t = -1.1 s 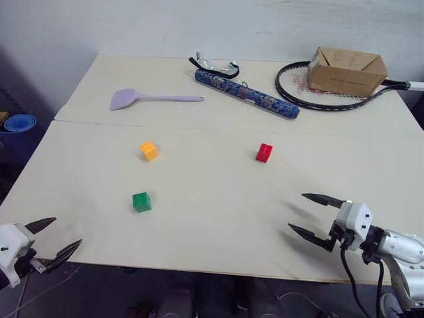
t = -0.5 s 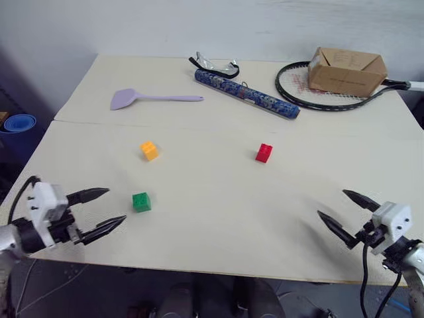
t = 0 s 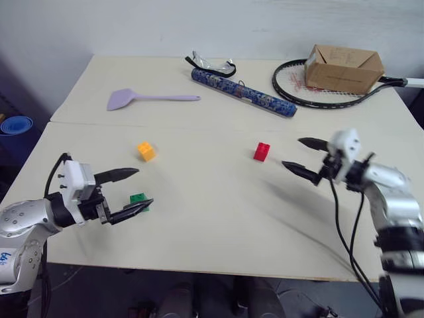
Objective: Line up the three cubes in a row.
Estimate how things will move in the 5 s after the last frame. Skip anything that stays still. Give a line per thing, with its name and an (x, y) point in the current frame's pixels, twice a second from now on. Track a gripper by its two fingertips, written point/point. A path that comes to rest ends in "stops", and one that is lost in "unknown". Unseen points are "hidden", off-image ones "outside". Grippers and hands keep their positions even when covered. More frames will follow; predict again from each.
red cube: (262, 152) (260, 152) (256, 162) (253, 200) stops
green cube: (139, 203) (138, 203) (137, 204) (139, 203) (140, 202) (141, 202) (142, 202) (141, 202) (163, 195) (207, 197) (206, 196)
left gripper: (139, 170)/(154, 199) (149, 177)/(162, 206) (155, 183)/(167, 213) (156, 187)/(165, 219) (150, 185)/(160, 216) (125, 188)/(138, 215) (99, 191)/(117, 214) (137, 187)/(142, 212) (159, 189)/(162, 202) (205, 187)/(204, 202) (151, 188)/(160, 203)
right gripper: (297, 139)/(282, 161) (273, 139)/(262, 156) (258, 153)/(253, 165) (251, 189)/(252, 205) (246, 184)/(249, 211) (258, 183)/(258, 216) (271, 182)/(266, 220) (270, 181)/(264, 218) (282, 187)/(274, 222) (299, 195)/(288, 228) (290, 185)/(279, 219)

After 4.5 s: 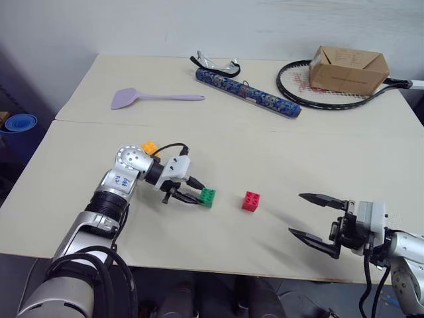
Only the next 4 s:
orange cube: (150, 150) (149, 150) (149, 150) (153, 149) (151, 150) (148, 151) (151, 159) (157, 173) (162, 187)
left gripper: (205, 187)/(204, 202) (151, 188)/(160, 203) (97, 189)/(117, 205) (81, 172)/(105, 187) (113, 147)/(132, 159) (138, 147)/(149, 156) (148, 153)/(155, 164) (156, 163)/(158, 179) (165, 174)/(162, 194)
right gripper: (299, 195)/(288, 228) (290, 185)/(279, 219) (282, 175)/(269, 209) (275, 166)/(262, 200) (276, 163)/(260, 195) (283, 162)/(262, 192) (284, 166)/(265, 196) (285, 173)/(269, 205) (285, 181)/(273, 214)

